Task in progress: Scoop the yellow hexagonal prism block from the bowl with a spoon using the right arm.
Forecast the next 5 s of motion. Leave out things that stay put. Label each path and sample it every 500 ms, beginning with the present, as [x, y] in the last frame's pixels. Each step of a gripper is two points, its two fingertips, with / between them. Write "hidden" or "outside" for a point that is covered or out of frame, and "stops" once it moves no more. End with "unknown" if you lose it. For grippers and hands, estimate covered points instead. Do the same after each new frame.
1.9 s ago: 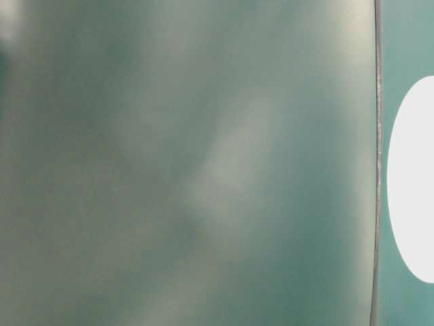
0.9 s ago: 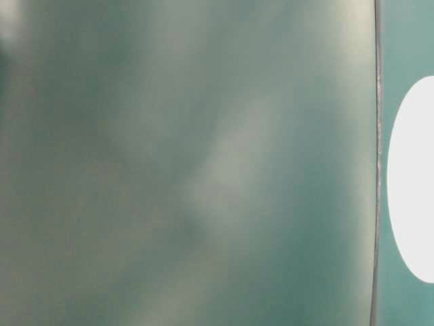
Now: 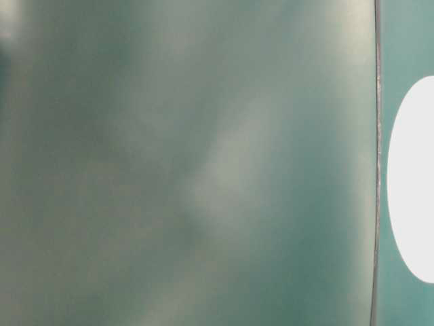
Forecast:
red plastic spoon: hidden hidden hidden hidden hidden hidden hidden [412, 29] [358, 54] [347, 69] [367, 93]
robot's right gripper: outside outside outside outside outside outside outside outside outside [308, 24]/[308, 36] [327, 66]/[324, 74]

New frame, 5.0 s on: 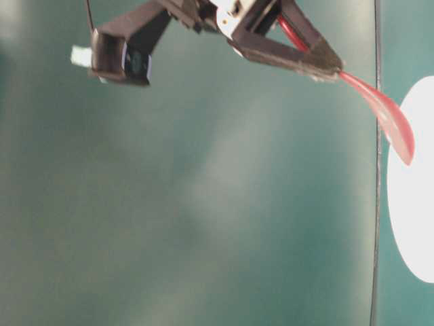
red plastic spoon: [369, 95] [387, 103] [393, 92] [398, 92] [403, 120] [395, 147] [378, 145] [361, 144] [372, 120] [392, 93] [404, 97]
robot's right gripper: [330, 70]/[327, 78] [359, 91]/[350, 98] [386, 91]/[375, 97] [407, 98]/[394, 102] [408, 128]/[394, 129] [395, 155]/[381, 154] [340, 174]/[332, 171] [311, 133]/[311, 134] [335, 96]/[337, 95] [388, 80]/[383, 80] [413, 86]/[403, 85]

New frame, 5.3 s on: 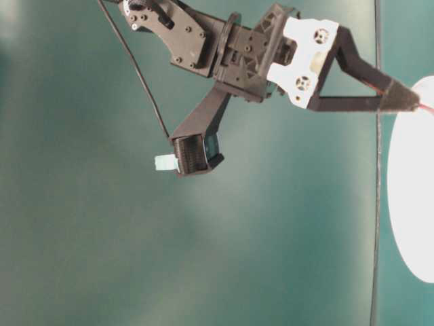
red plastic spoon: [410, 103] [404, 133] [395, 165] [371, 174] [337, 135] [352, 117] [375, 104] [394, 95] [399, 104] [402, 129] [397, 154]
robot's right gripper: [417, 101]/[406, 100] [406, 140]/[396, 135] [387, 171]/[378, 163] [330, 162]/[327, 156] [285, 120]/[287, 120] [301, 87]/[302, 89] [333, 71]/[329, 72] [380, 94]/[370, 93] [398, 109]/[385, 106] [402, 140]/[389, 134] [389, 177]/[378, 167]

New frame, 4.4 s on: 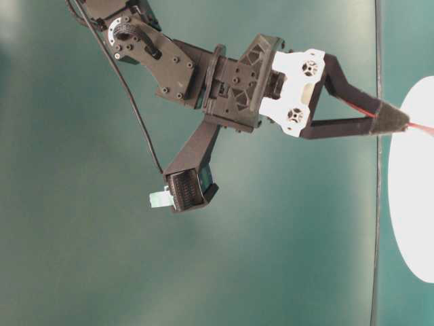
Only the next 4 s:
red plastic spoon: [403, 124] [398, 149] [393, 174] [395, 179] [391, 176] [381, 175] [332, 176] [288, 168] [245, 160]
yellow hexagonal block: hidden hidden hidden hidden hidden [413, 240] [343, 234] [291, 222] [239, 209]
white bowl: [414, 179] [413, 181] [412, 184] [411, 189] [414, 180] stops
robot's right gripper: [401, 134]/[388, 129] [393, 172]/[381, 162] [380, 190]/[370, 179] [385, 189]/[375, 178] [375, 183]/[365, 173] [365, 167]/[357, 158] [298, 154]/[298, 147] [243, 128]/[247, 128] [219, 122]/[224, 123]

